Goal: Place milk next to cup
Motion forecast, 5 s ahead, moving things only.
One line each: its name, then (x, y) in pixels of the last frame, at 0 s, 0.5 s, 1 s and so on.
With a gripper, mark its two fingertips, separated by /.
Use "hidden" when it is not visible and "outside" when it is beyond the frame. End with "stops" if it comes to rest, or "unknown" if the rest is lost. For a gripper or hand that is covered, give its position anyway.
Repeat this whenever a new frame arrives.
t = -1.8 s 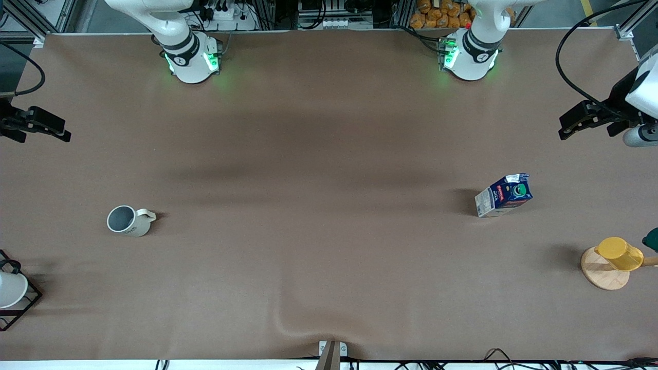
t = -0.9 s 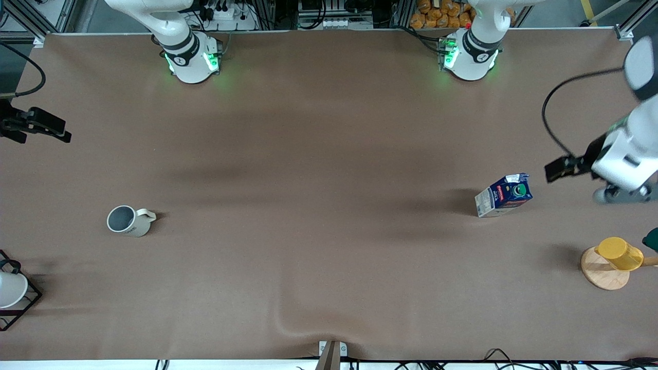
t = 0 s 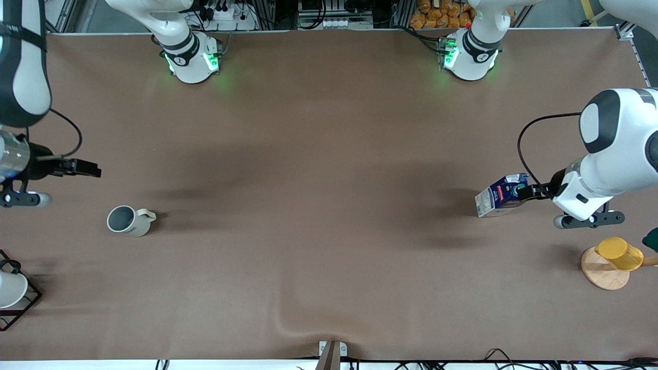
grey cup: (130, 221) (130, 221) (130, 221) (130, 221) (130, 221) (130, 221) (127, 223) (126, 224) (163, 198) (218, 202) (273, 207)
blue and white milk carton: (504, 195) (504, 195) (504, 195) (504, 195) (504, 195) (504, 195) (504, 195) (504, 195) (507, 199) (495, 201) (484, 203)
robot's left gripper: (521, 198)/(555, 195) (512, 195)/(545, 192) (506, 195)/(537, 192) (503, 194)/(534, 191) (503, 194)/(532, 191) (504, 194)/(530, 192) (504, 190)/(528, 188) (505, 189)/(526, 187) (510, 192)/(524, 191) (504, 194)/(518, 194) (488, 194)/(502, 194)
robot's right gripper: (65, 173)/(99, 173) (78, 195)/(111, 195) (90, 210)/(121, 209) (102, 218)/(131, 217) (116, 217)/(144, 217) (127, 219)/(147, 222) (138, 223)/(139, 224) (135, 226)/(137, 226) (172, 197)/(174, 197) (246, 190)/(247, 190) (298, 203)/(300, 203)

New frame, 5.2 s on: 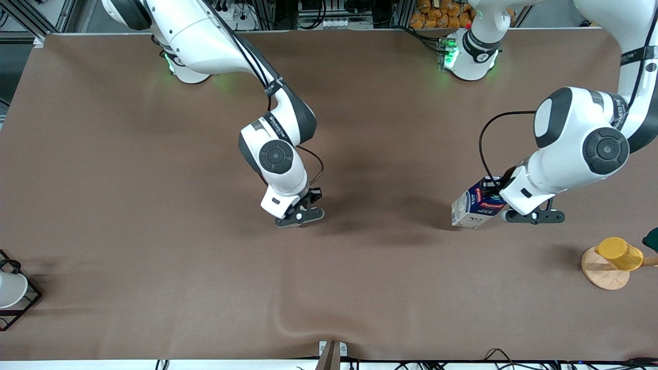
blue and white milk carton: (479, 203) (467, 199) (434, 191) (391, 180) (353, 171) (335, 169) (320, 167) (317, 167) (314, 167) (310, 168) (308, 169)
robot's left gripper: (483, 193)/(498, 193) (472, 189)/(486, 189) (439, 181)/(453, 180) (390, 168)/(404, 166) (347, 160)/(361, 160) (322, 157)/(336, 158) (318, 152)/(331, 153) (315, 152)/(328, 154) (309, 155)/(322, 156) (303, 156)/(324, 156) (294, 155)/(324, 155)
robot's right gripper: (302, 205)/(304, 205) (306, 202)/(312, 201) (298, 206)/(324, 202) (253, 209)/(285, 206) (182, 219)/(215, 216) (127, 208)/(160, 203) (94, 187)/(128, 183) (62, 164)/(97, 160) (37, 147)/(77, 144) stops

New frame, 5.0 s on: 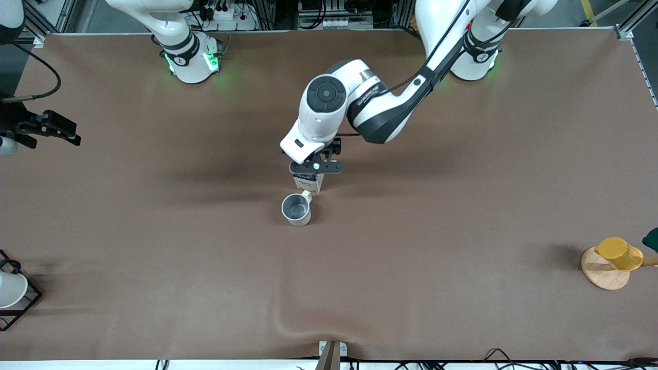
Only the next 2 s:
robot's left gripper: (294, 154)/(325, 154) (350, 161)/(385, 154) (441, 166)/(480, 154) (507, 166)/(550, 158) (532, 146)/(573, 140)

